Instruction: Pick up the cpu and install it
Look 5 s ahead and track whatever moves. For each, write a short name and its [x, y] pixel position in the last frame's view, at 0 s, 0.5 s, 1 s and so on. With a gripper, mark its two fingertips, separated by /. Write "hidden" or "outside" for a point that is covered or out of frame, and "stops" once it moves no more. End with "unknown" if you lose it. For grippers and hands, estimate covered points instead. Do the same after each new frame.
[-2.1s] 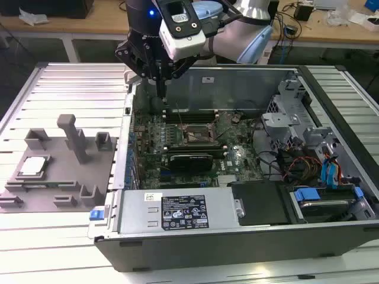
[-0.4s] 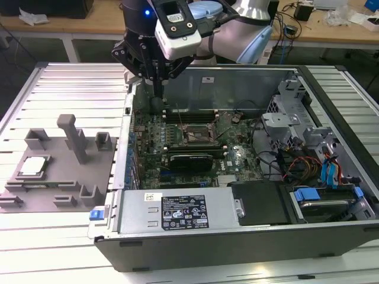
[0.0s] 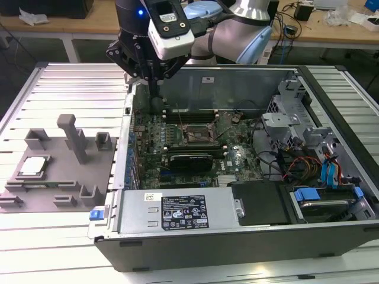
gripper: [155, 96]/[155, 96] [151, 96]/[151, 96] [148, 96]/[148, 96] [145, 96]/[144, 96] [138, 96]/[138, 96] [131, 96]/[131, 96] [127, 96]/[127, 96] [123, 96]/[123, 96] [120, 96]/[119, 96] [116, 96]/[116, 96] [113, 96]/[113, 96]

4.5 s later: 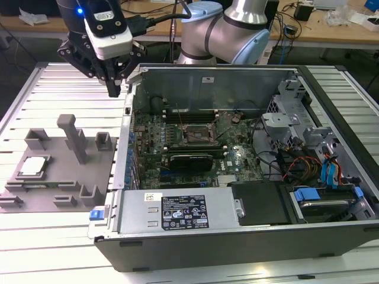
gripper: [116, 96]/[116, 96] [113, 96]/[113, 96] [108, 96]/[108, 96] [104, 96]/[104, 96] [101, 96]/[101, 96] [95, 96]/[94, 96] [86, 96]/[86, 96] [78, 96]/[77, 96] [70, 97]/[69, 97] [64, 98]/[64, 98] [61, 99]/[60, 99]

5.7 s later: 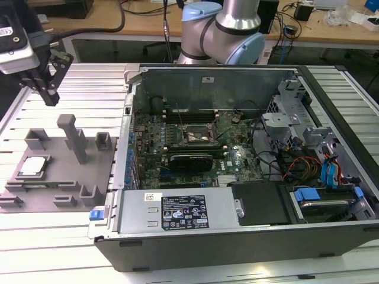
gripper: [54, 104]/[54, 104] [48, 108]/[48, 108] [42, 113]/[42, 113] [38, 118]/[38, 118] [37, 122]/[37, 122] [37, 127]/[37, 127] [37, 129]/[37, 129] [37, 129]/[37, 129] [37, 129]/[37, 129] [35, 129]/[34, 129] [28, 129]/[28, 129]

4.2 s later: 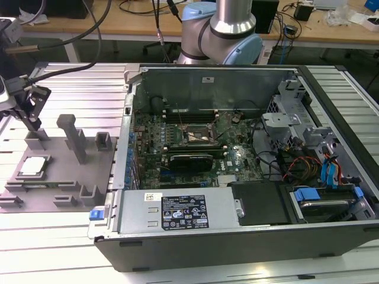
gripper: [36, 129]/[36, 129] [31, 129]/[31, 129] [26, 129]/[26, 129] [21, 130]/[21, 130] [16, 130]/[16, 130] [12, 131]/[12, 131] [9, 132]/[8, 132] [10, 134]/[9, 134] [12, 138]/[12, 138] [14, 143]/[14, 143] [15, 143]/[15, 143]

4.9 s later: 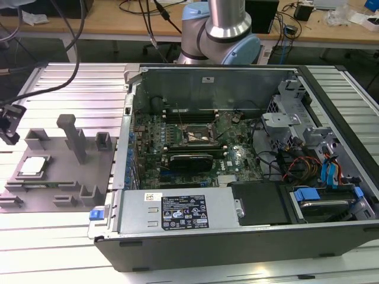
gripper: [15, 143]/[14, 143] [18, 144]/[18, 144] [20, 147]/[20, 147] [22, 148]/[21, 148] [22, 148]/[22, 148] [22, 149]/[22, 149] [23, 150]/[23, 150] [24, 151]/[23, 151] [25, 152]/[25, 152] [27, 156]/[27, 156] [29, 160]/[29, 160]

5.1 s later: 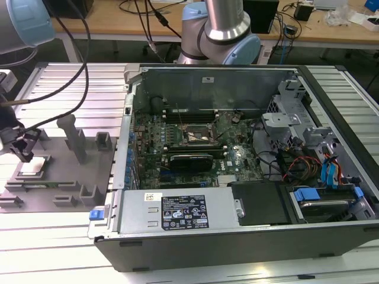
gripper: [29, 160]/[29, 160] [29, 162]/[29, 162] [29, 162]/[29, 162] [30, 162]/[28, 162] [37, 162]/[20, 161] [40, 162]/[17, 161] [41, 163]/[18, 163] [42, 165]/[20, 165] [43, 166]/[21, 165] [43, 166]/[20, 165] [46, 167]/[21, 166]

